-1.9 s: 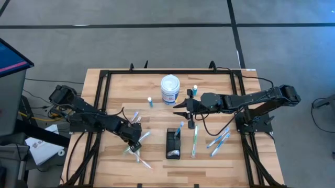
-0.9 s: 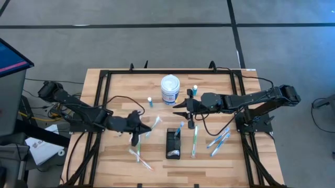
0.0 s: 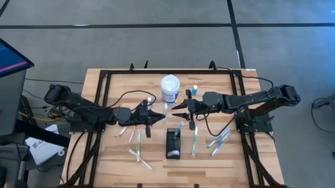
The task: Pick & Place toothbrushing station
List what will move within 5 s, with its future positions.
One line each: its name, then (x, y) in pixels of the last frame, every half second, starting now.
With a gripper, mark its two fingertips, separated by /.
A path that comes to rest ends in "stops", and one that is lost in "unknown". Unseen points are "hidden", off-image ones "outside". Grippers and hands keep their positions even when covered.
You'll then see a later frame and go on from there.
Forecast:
light green wrapped toothbrush: (165, 114) (172, 112) (173, 112) (173, 113) (174, 122) (175, 128) (177, 129) (179, 129) (178, 130) (176, 131) (176, 132)
robot's left gripper: (165, 115)/(165, 115) (172, 115)/(172, 115) (172, 115)/(172, 115) (170, 114)/(170, 117) (165, 117)/(165, 120) stops
robot's right gripper: (172, 114)/(172, 110) (172, 114)/(172, 109) (172, 113)/(172, 113) (172, 113)/(172, 113) (173, 121)/(173, 121) (175, 128)/(175, 128) (177, 128)/(177, 128) (179, 128)/(179, 128) (178, 129)/(178, 129) (175, 131)/(175, 131) (176, 131)/(176, 131)

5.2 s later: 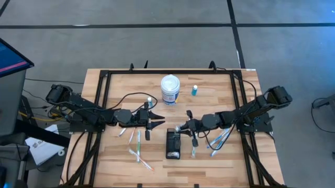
robot's left gripper: (165, 118)/(165, 121) (165, 118)/(165, 121) (165, 118)/(165, 121) (165, 118)/(165, 121) (165, 118)/(165, 121) (165, 118)/(165, 121) (165, 117)/(165, 120) (162, 114)/(163, 117) stops
robot's right gripper: (176, 132)/(176, 131) (177, 133)/(177, 131) (178, 135)/(178, 132) (187, 135)/(187, 132) (201, 137)/(201, 135) (208, 141)/(210, 140) (213, 139)/(215, 138) (219, 137)/(222, 137) (219, 137)/(222, 137) (219, 138)/(221, 137) (217, 139)/(220, 139)

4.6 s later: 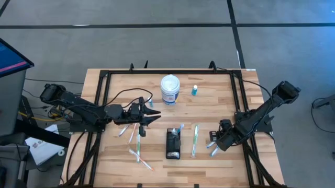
blue wrapped toothbrush: (218, 138) (218, 138) (218, 138) (218, 138) (218, 138) (219, 138) (213, 130) (208, 123) (200, 116) (191, 110) (182, 105)
blue wrapped toothbrush: (220, 145) (220, 145) (220, 145) (220, 145) (220, 145) (221, 145) (225, 147) (230, 149) stops
robot's left gripper: (161, 113)/(161, 116) (161, 113)/(161, 116) (161, 113)/(161, 116) (161, 113)/(161, 116) (161, 113)/(161, 116) (161, 113)/(161, 116) (161, 113)/(161, 116) (161, 113)/(161, 116) (161, 110)/(161, 113) (161, 102)/(162, 105) (167, 102)/(167, 105)
robot's right gripper: (219, 138)/(221, 138) (217, 139)/(220, 139) (214, 139)/(220, 138) (216, 139)/(220, 139) (215, 140)/(220, 140) (215, 139)/(221, 140) (218, 138)/(219, 138) (210, 126)/(210, 126) (201, 119)/(202, 118) (192, 110)/(193, 110) (182, 107)/(182, 107)

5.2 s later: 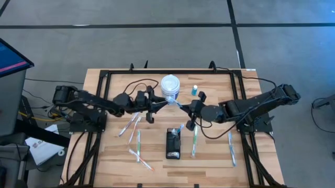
blue wrapped toothbrush: (179, 105) (178, 106) (177, 107) (177, 107) (176, 107) (175, 108) (171, 112) (170, 118) (168, 122) (169, 126) (170, 129)
robot's left gripper: (168, 100)/(168, 103) (174, 103)/(174, 106) (174, 101)/(174, 107) (176, 103)/(175, 108) (175, 105)/(175, 105) (176, 106)/(176, 106) (172, 108)/(172, 109) (172, 115)/(172, 115) (171, 118)/(171, 119) (171, 121)/(171, 122) (173, 125)/(173, 125)

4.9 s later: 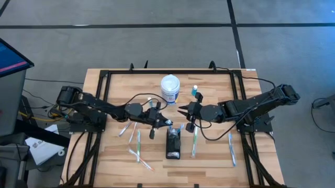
robot's left gripper: (172, 124)/(172, 124) (173, 128)/(173, 129) (173, 128)/(173, 130) (173, 127)/(172, 131) (173, 124)/(172, 130) (161, 121)/(161, 127) (150, 121)/(151, 125) (142, 121)/(144, 125) (134, 116)/(136, 119) (130, 115)/(133, 118) (131, 116)/(134, 119)

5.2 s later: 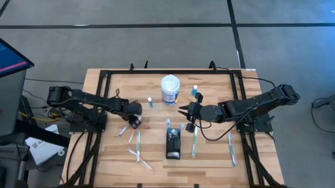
purple wrapped toothbrush: (129, 124) (128, 123) (133, 122) (141, 119) (148, 117) (153, 115) (158, 116) (162, 119) stops
robot's left gripper: (131, 117)/(134, 121) (132, 119)/(133, 119) (134, 117)/(134, 117) (140, 115)/(140, 115) (152, 113)/(152, 113) (154, 111)/(155, 111) (160, 114)/(160, 114) (165, 117)/(165, 117) stops
robot's right gripper: (178, 111)/(179, 108) (178, 111)/(179, 108) (178, 111)/(179, 108) (178, 111)/(179, 108) (176, 112)/(177, 109) (174, 113)/(174, 111) (166, 117)/(166, 115) (164, 118)/(164, 115) (164, 118)/(164, 116) stops

